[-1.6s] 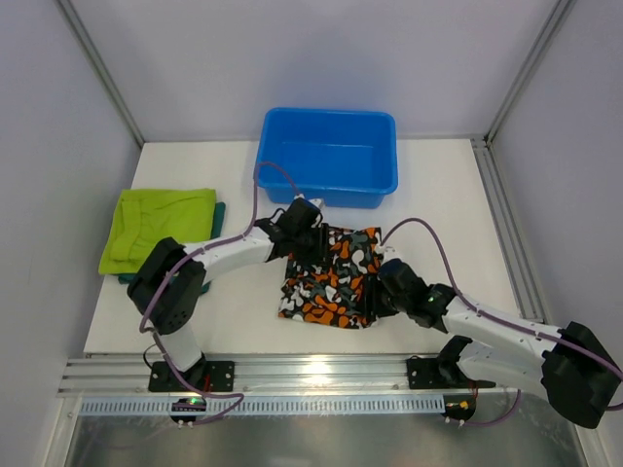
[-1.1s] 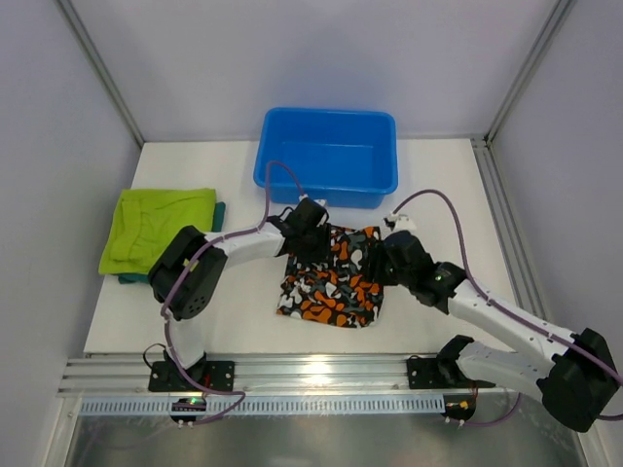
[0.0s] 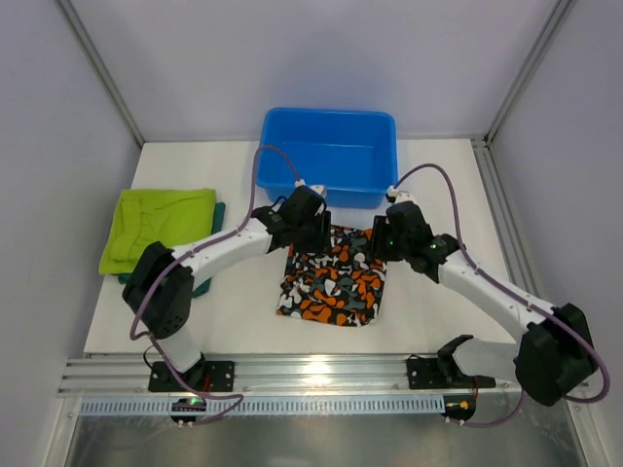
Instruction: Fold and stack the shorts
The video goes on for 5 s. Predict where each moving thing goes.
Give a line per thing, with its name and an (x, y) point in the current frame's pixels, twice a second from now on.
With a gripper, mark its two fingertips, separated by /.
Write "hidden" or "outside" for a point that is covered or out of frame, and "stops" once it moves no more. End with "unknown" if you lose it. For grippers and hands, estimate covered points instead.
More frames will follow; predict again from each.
robot's left gripper: (318, 251)/(332, 251) (303, 295)/(315, 296) (296, 291)/(309, 292) (296, 292)/(309, 293) (298, 251)/(314, 251) (303, 259)/(314, 259) (285, 244)/(302, 244) (283, 287)/(298, 285) (287, 289)/(301, 288) (265, 287)/(289, 287) (260, 303)/(283, 298)
robot's right gripper: (368, 250)/(378, 250) (360, 306)/(368, 307) (347, 251)/(356, 251) (350, 257)/(359, 258) (344, 252)/(354, 252) (344, 311)/(354, 309) (366, 236)/(377, 237) (366, 243)/(376, 245) (372, 247)/(381, 250) (369, 244)/(381, 248) (370, 248)/(374, 250)

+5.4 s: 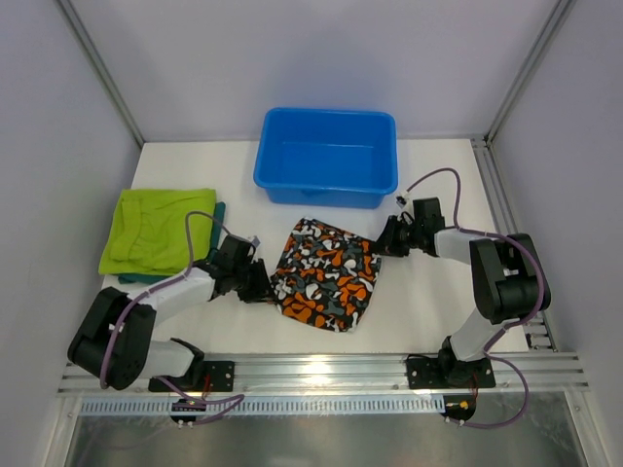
orange camouflage shorts: (326, 275) (313, 273) (301, 268) (300, 268) (303, 270) (308, 270) (311, 272) (317, 280) (321, 285) stops
robot's left gripper: (271, 299)/(276, 297) (262, 285)/(262, 285) (249, 281)/(249, 281) (246, 277)/(248, 276) (239, 284)/(264, 279) (248, 276)/(274, 273) (260, 265)/(285, 265) (274, 279)/(276, 279) (277, 300)/(301, 298) (272, 253)/(293, 253) (277, 266)/(277, 266)
robot's right gripper: (370, 251)/(372, 251) (362, 254)/(362, 254) (342, 235)/(342, 235) (340, 230)/(340, 230) (350, 245)/(350, 245) (358, 250)/(358, 250) (357, 250)/(357, 250) (356, 246)/(357, 246) (327, 226)/(336, 225) (340, 269)/(351, 266) (358, 310)/(369, 309)

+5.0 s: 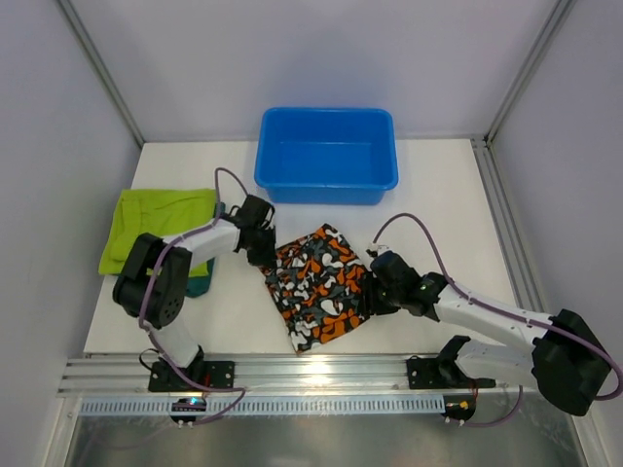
orange camouflage shorts: (319, 287) (330, 284) (337, 281) (338, 282) (338, 282) (338, 282) (338, 282) (336, 281) (334, 278) (331, 286) (342, 293)
robot's left gripper: (276, 268)/(276, 268) (288, 305)/(306, 303) (280, 255)/(294, 253) (271, 257)/(281, 254) (278, 261)/(290, 258) (275, 243)/(284, 239) (272, 242)/(283, 238) (286, 240)/(296, 237) (287, 247)/(287, 247) (280, 297)/(286, 295) (274, 271)/(296, 268)
robot's right gripper: (359, 308)/(370, 307) (357, 236)/(368, 234) (361, 293)/(372, 291) (362, 295)/(373, 294) (363, 294)/(373, 293) (363, 295)/(374, 294) (362, 285)/(373, 284) (335, 293)/(345, 291) (354, 312)/(367, 311) (369, 262)/(384, 262) (348, 253)/(365, 251)

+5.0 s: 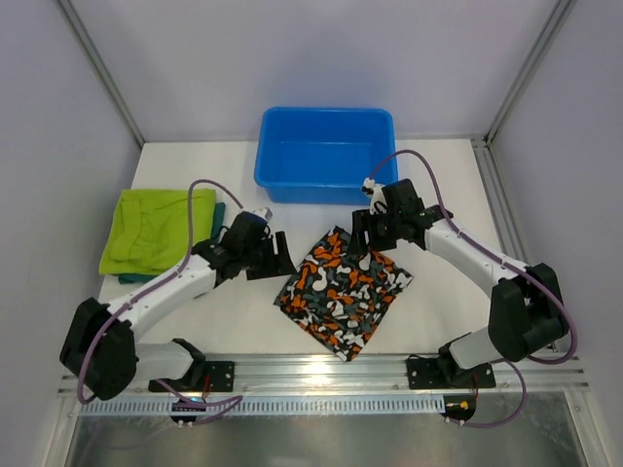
orange camouflage shorts: (342, 293) (342, 293) (335, 292) (322, 289) (314, 287) (314, 286) (313, 287) (287, 278) (247, 261) (205, 242) (172, 230)
robot's left gripper: (273, 273)/(294, 270) (308, 236)/(327, 237) (325, 251)/(329, 251) (287, 261)/(289, 261) (269, 260)/(290, 254) (270, 253)/(292, 249) (284, 254)/(287, 253) (266, 244)/(266, 244) (225, 219)/(226, 219) (194, 199)/(195, 199) (125, 187)/(132, 187)
robot's right gripper: (348, 252)/(365, 249) (345, 311)/(361, 306) (351, 320)/(367, 316) (344, 299)/(363, 297) (348, 302)/(369, 306) (348, 306)/(369, 309) (346, 306)/(365, 308) (313, 303)/(334, 304) (261, 287)/(280, 287) (224, 271)/(241, 271) (206, 271)/(221, 269)

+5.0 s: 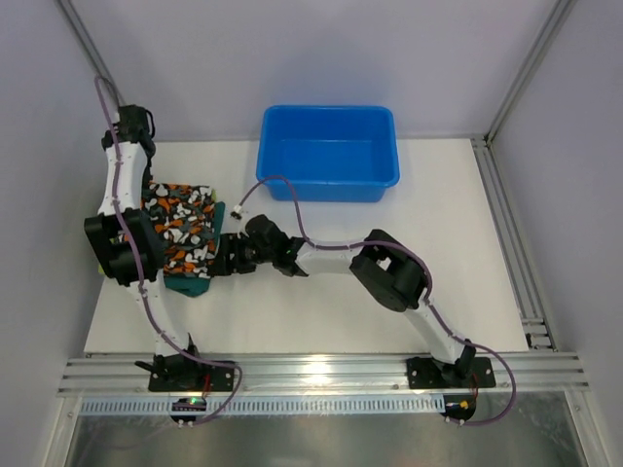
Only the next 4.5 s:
robot's left gripper: (125, 189)/(134, 189) (129, 183)/(148, 183) (141, 235)/(145, 234) (134, 240)/(140, 238) (157, 222)/(172, 216) (118, 226)/(118, 226) (128, 254)/(128, 254) (141, 212)/(141, 212) (169, 240)/(169, 240) (222, 198)/(236, 196)
robot's right gripper: (209, 274)/(225, 272) (233, 276)/(249, 273) (247, 284)/(263, 280) (248, 286)/(264, 281) (242, 269)/(258, 264) (202, 215)/(204, 214) (222, 241)/(224, 241) (238, 235)/(240, 235) (260, 247)/(262, 246) (285, 243)/(300, 238)

